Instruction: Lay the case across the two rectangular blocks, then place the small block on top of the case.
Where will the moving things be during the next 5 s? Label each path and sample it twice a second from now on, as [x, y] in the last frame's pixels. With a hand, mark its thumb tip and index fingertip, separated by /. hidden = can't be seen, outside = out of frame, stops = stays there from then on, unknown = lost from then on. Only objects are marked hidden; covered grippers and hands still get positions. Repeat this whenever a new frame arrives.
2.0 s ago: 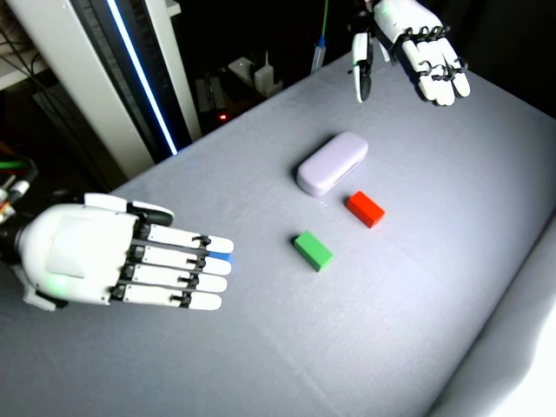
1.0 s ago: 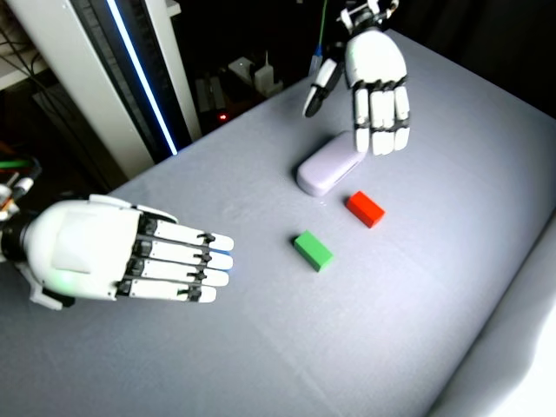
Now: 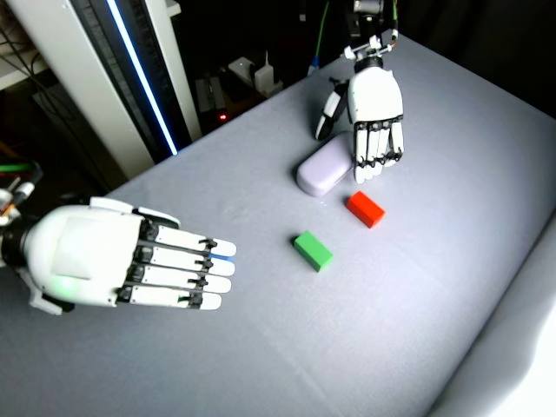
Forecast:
lavender glasses case: [332, 163] [332, 164] [337, 155] [343, 151] [339, 173] [336, 190] [336, 201] [336, 212] [335, 219] stops
right robot hand: [319, 139]/[360, 182] [323, 145]/[358, 184] [332, 139]/[362, 172] [338, 134]/[372, 168] [335, 153]/[370, 192] [333, 168]/[368, 210] [332, 179]/[366, 221] [330, 189]/[365, 232] [329, 196]/[365, 240] [331, 197]/[366, 243] [334, 197]/[368, 245]

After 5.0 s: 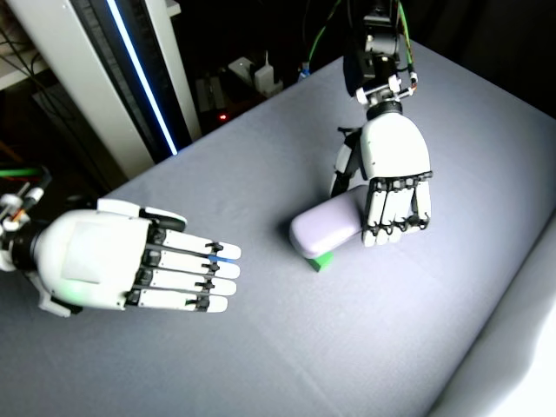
left robot hand: [185, 223]/[239, 253] [184, 224]/[238, 254] [189, 233]/[240, 236] [200, 243]/[247, 247] [211, 254]/[254, 258] [213, 255]/[248, 258] [214, 256]/[242, 258] [225, 253]/[248, 253] [275, 230]/[297, 229] [309, 216]/[332, 214] [319, 213]/[343, 209]
right robot hand: [334, 197]/[368, 245] [332, 178]/[379, 228] [346, 117]/[415, 116] [347, 110]/[421, 102] [349, 103]/[427, 89] [348, 104]/[427, 90] [347, 105]/[426, 92] [346, 105]/[425, 94] [345, 104]/[425, 98] [345, 105]/[424, 100] [344, 106]/[422, 102]

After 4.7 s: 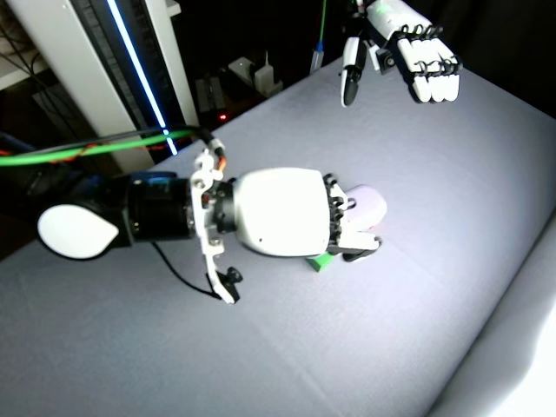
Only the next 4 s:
left robot hand: [319, 213]/[342, 211] [318, 213]/[344, 208] [318, 214]/[347, 206] [319, 215]/[350, 208] [318, 216]/[351, 209] [314, 217]/[358, 211] [313, 217]/[365, 209] [260, 201]/[315, 200] [207, 185]/[265, 191]
right robot hand: [345, 105]/[423, 101] [344, 106]/[421, 103] [343, 107]/[419, 105] [342, 108]/[418, 106] [341, 108]/[417, 106] [341, 109]/[416, 108] [341, 109]/[416, 108] [342, 93]/[427, 78] [343, 78]/[439, 48]

